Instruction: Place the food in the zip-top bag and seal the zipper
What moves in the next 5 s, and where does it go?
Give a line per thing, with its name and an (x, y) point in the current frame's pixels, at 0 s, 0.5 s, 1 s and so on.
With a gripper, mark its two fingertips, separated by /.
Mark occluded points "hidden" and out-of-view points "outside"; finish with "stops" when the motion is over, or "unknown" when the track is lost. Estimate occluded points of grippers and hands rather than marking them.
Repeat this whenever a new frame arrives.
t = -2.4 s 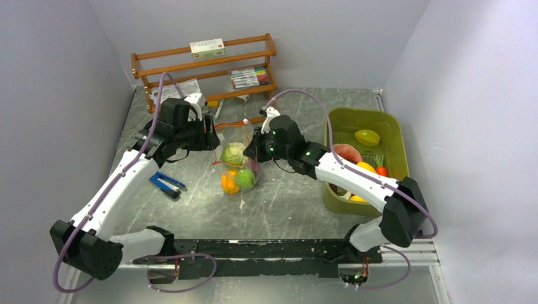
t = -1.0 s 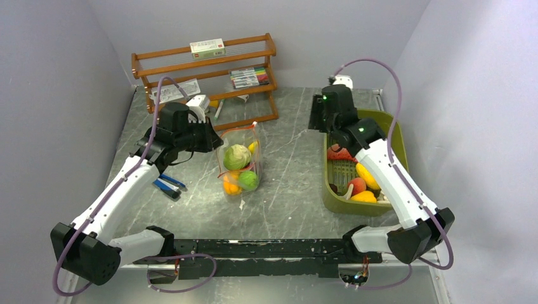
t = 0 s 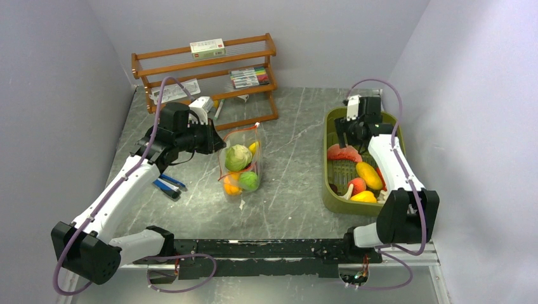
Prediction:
toy watermelon slice: (345, 154) (344, 153) (344, 153) (344, 152) (343, 151) (343, 151) (342, 148) (340, 144) (340, 146) (350, 140) (342, 131)
robot's right gripper: (341, 142)/(360, 137) (342, 150)/(359, 141) (343, 154)/(359, 144) (343, 150)/(353, 144) (352, 150)/(357, 147) (342, 152)/(359, 144) (341, 153)/(353, 145) (350, 145)/(353, 144) (352, 148)/(354, 147) (362, 146)/(364, 145) (366, 125)/(369, 124)

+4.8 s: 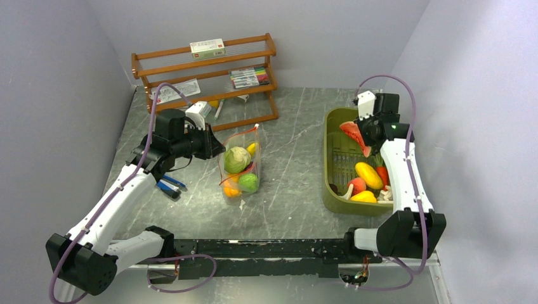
toy watermelon slice: (356, 136) (319, 122) (281, 113) (254, 128) (237, 147) (240, 153) (243, 164) (247, 173) stops
robot's right gripper: (367, 138)/(370, 138) (339, 114)/(341, 112) (296, 116)/(298, 114) (269, 125)/(269, 122) (249, 140)/(249, 137) (255, 139)/(255, 137) (254, 150)/(252, 135) (250, 142)/(263, 116) (264, 112)/(290, 103) (335, 108)/(353, 104) (356, 132)/(367, 125)

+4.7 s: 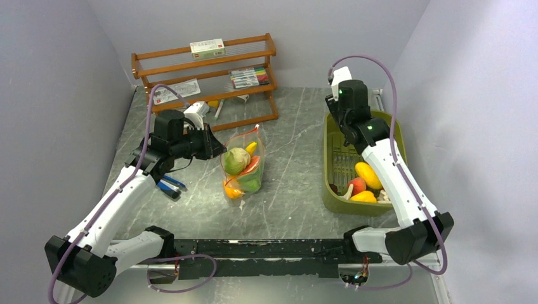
yellow toy starfruit: hidden hidden hidden hidden hidden hidden hidden hidden hidden (344, 101) (313, 109)
robot's right gripper: (344, 112)/(359, 107) (358, 140)/(369, 132) (360, 146)/(376, 132) (360, 145)/(374, 129) (359, 148)/(373, 131) (361, 145)/(375, 128) (363, 140)/(371, 130) (360, 139)/(367, 131) (354, 141)/(363, 132) (357, 124)/(369, 117) (318, 110)/(329, 101)

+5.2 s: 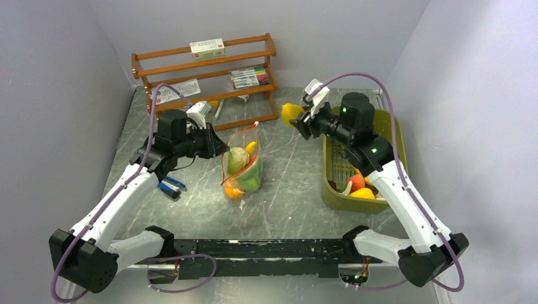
yellow toy starfruit: (293, 114) (259, 132) (244, 142) (243, 149) (247, 162) (250, 158) (254, 156) stops
robot's right gripper: (291, 119)/(301, 109) (256, 138)/(262, 125) (244, 147)/(246, 133) (248, 152)/(246, 138) (250, 156)/(247, 138) (249, 145)/(256, 130) (251, 122)/(264, 123) (254, 128)/(266, 131) (277, 116)/(287, 111) (273, 133)/(277, 120) (263, 138)/(262, 123)

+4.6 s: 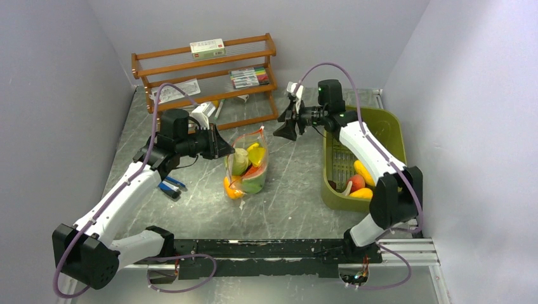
clear zip-top bag with red zipper: (246, 163) (246, 163) (246, 163) (244, 156) (239, 157) (238, 175) (238, 179) (240, 182) (244, 184) (249, 187) (249, 187)
toy watermelon slice: (253, 177) (253, 176) (253, 176) (245, 173) (233, 175) (233, 188) (234, 192) (238, 193) (242, 194) stops
yellow toy starfruit: (256, 155) (255, 154) (256, 154) (250, 153) (239, 160) (249, 175) (252, 180) (255, 183) (259, 183) stops
pale green toy cabbage: (240, 160) (239, 160) (240, 159) (244, 151) (242, 153) (239, 167) (241, 169) (243, 170) (247, 173) (251, 177) (250, 178)
orange toy pepper: (234, 187) (234, 187) (236, 184) (240, 179) hidden (220, 189) (220, 191) (223, 191) (229, 190) (235, 189) (235, 188)
round green toy fruit: (252, 185) (252, 184) (253, 183) (243, 177) (228, 180) (233, 196) (233, 198) (235, 199) (240, 201) stops
purple toy onion: hidden hidden hidden hidden (249, 181) (249, 193) (251, 196) hidden hidden (265, 199) (264, 199)
yellow toy banana: (252, 149) (251, 148) (255, 148) (263, 152) (261, 158) hidden hidden hidden hidden hidden hidden
robot's left gripper: (233, 150)/(235, 150) (234, 151)/(235, 151) (232, 149)/(233, 150) (221, 123)/(233, 137) (217, 131)/(227, 159) (229, 145)/(233, 172) (238, 147)/(241, 173) (250, 150)/(250, 177) (253, 154)/(252, 169) (252, 165)/(252, 167) (252, 167)/(252, 169)
robot's right gripper: (273, 133)/(277, 121) (262, 138)/(261, 123) (255, 136)/(255, 134) (254, 129)/(255, 128) (240, 137)/(241, 136) (245, 160)/(245, 158) (253, 166)/(254, 163) (257, 167)/(257, 165) (259, 169)/(259, 166) (260, 175)/(262, 161) (264, 174)/(269, 159)

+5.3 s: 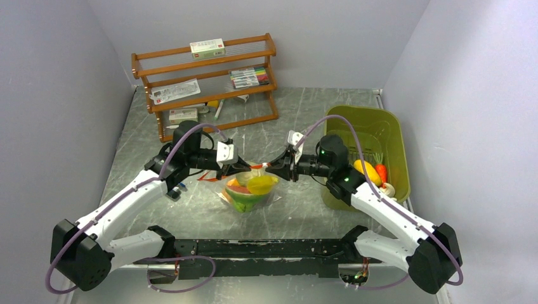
robot's left gripper: (251, 168)/(251, 170) (250, 169)/(250, 171) (249, 157)/(250, 176) (258, 157)/(258, 173) (263, 162)/(263, 173) (264, 164)/(264, 167) (261, 164)/(261, 167) (260, 165)/(260, 168) stops

